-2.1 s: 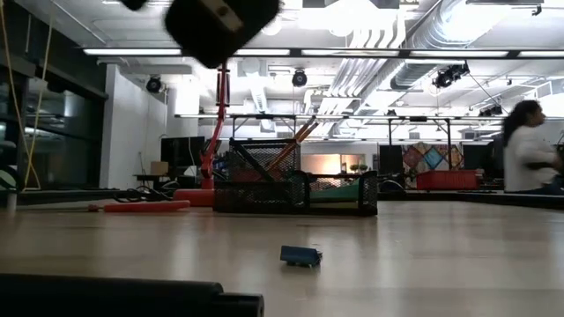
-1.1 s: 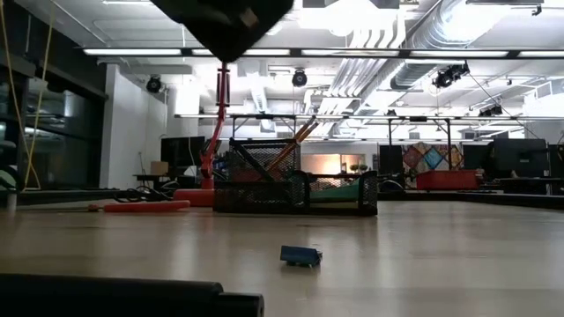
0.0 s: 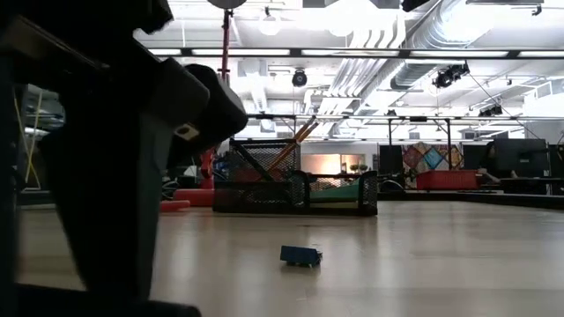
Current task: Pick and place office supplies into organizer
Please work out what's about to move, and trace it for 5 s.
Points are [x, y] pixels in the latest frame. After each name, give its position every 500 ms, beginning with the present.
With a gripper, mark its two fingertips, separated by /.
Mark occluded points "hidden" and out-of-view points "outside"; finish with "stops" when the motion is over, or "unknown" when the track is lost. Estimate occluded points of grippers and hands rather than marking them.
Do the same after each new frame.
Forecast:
black pen: [75, 306] [97, 307] [88, 295] [124, 116] [145, 8] hidden hidden hidden hidden hidden hidden
black pen: [93, 313] [110, 313] [119, 305] [147, 118] [163, 5] hidden hidden hidden hidden hidden hidden
robot's left gripper: [240, 309]/outside outside outside [277, 173]/[276, 173] outside outside outside outside outside outside outside
robot's right gripper: outside/[403, 10] outside/[407, 13] outside/[405, 12] outside/[403, 11] outside outside outside outside outside outside outside

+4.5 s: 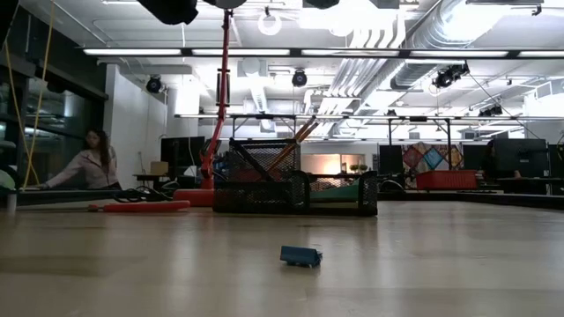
black pen: hidden hidden hidden hidden hidden hidden hidden [298, 7] [293, 50] [288, 94] [282, 131]
black pen: hidden hidden hidden hidden hidden hidden hidden [299, 4] [294, 50] [289, 96] [283, 135]
robot's right gripper: outside outside outside outside outside outside outside [288, 11]/[288, 12] [280, 63]/[280, 63] [280, 85]/[280, 86] [272, 111]/[273, 111]

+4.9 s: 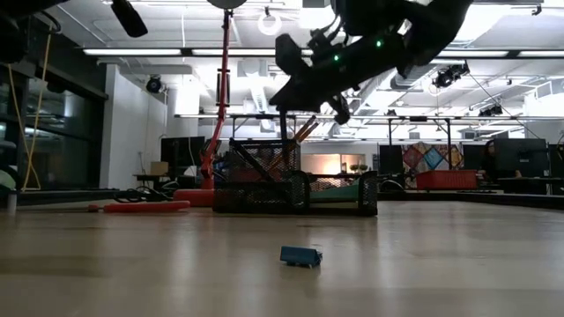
black pen: [284, 129] [274, 142] [265, 156] [257, 166] stops
black pen: [285, 132] [274, 146] [264, 160] [256, 171] stops
robot's left gripper: outside outside outside outside [179, 70]/[175, 63] [171, 98]/[170, 93] [177, 165]/[176, 163] [177, 188]/[178, 187] [168, 198]/[168, 201] [167, 199]/[167, 201] [171, 195]/[170, 197]
robot's right gripper: [273, 106]/[274, 106] [268, 106]/[273, 109] [254, 73]/[260, 80] [254, 0]/[259, 11] outside outside outside outside outside outside outside

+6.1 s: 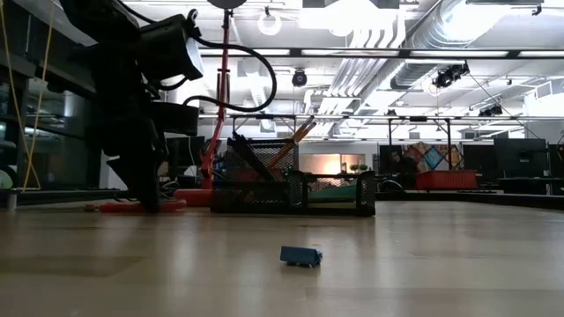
black pen: [257, 166] [257, 166] [257, 166] [257, 166] [257, 166] [257, 166] [257, 166] [257, 166] [257, 166] [273, 165] [283, 165]
black pen: [256, 171] [256, 171] [256, 171] [256, 171] [256, 171] [256, 171] [256, 171] [256, 171] [256, 171] [271, 169] [281, 168]
red-handled scissors: [119, 207] [118, 179] [178, 153] [226, 172] [227, 191] [225, 191] [225, 191] [225, 191] [225, 191] [224, 192] [226, 169]
black mesh desk organizer: [292, 183] [292, 183] [292, 183] [292, 183] [292, 183] [292, 183] [292, 183] [292, 183] [292, 183] [310, 183] [323, 182]
robot's left gripper: [158, 213]/[158, 214] [154, 187]/[154, 187] [195, 80]/[195, 80] [207, 49]/[207, 49] [184, 115]/[185, 114] [181, 167]/[183, 162] [182, 178]/[188, 173] [192, 192]/[198, 187] [196, 196]/[202, 191] [203, 204]/[204, 203] [205, 186]/[205, 186]

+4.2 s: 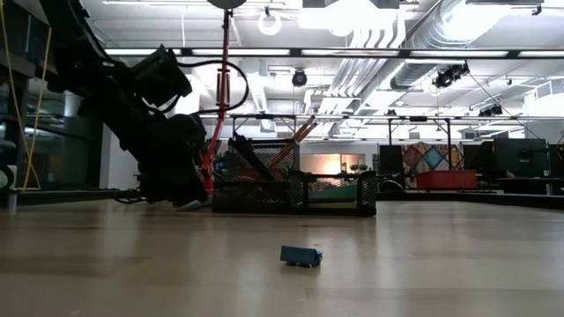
black pen: [257, 166] [283, 165] stops
black pen: [256, 171] [281, 168] stops
red-handled scissors: [225, 191] [224, 193] [227, 152] [226, 63] hidden hidden hidden hidden [236, 2] [277, 2] [291, 35]
black mesh desk organizer: [292, 183] [323, 182] stops
robot's left gripper: [200, 205]/[206, 199] [206, 200]/[206, 200] [209, 161]/[209, 161] [211, 80]/[211, 80] [210, 15]/[210, 15] outside outside outside [195, 11]/outside [195, 30]/[192, 17] outside
robot's right gripper: outside outside outside outside outside outside outside outside outside outside [303, 4]/[303, 4]

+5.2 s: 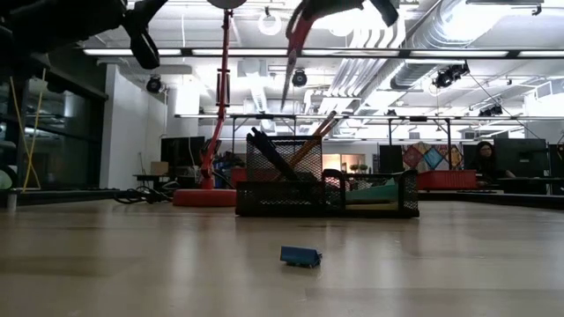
red-handled scissors: [297, 48] [309, 90] [302, 111] [296, 129] [296, 133] [296, 136] stops
robot's right gripper: [306, 19]/[306, 19] [319, 54]/[319, 54] [308, 81]/[309, 81] [299, 96]/[300, 96] [296, 88]/[311, 93] [304, 40]/[321, 47] outside outside/[495, 33] outside outside outside

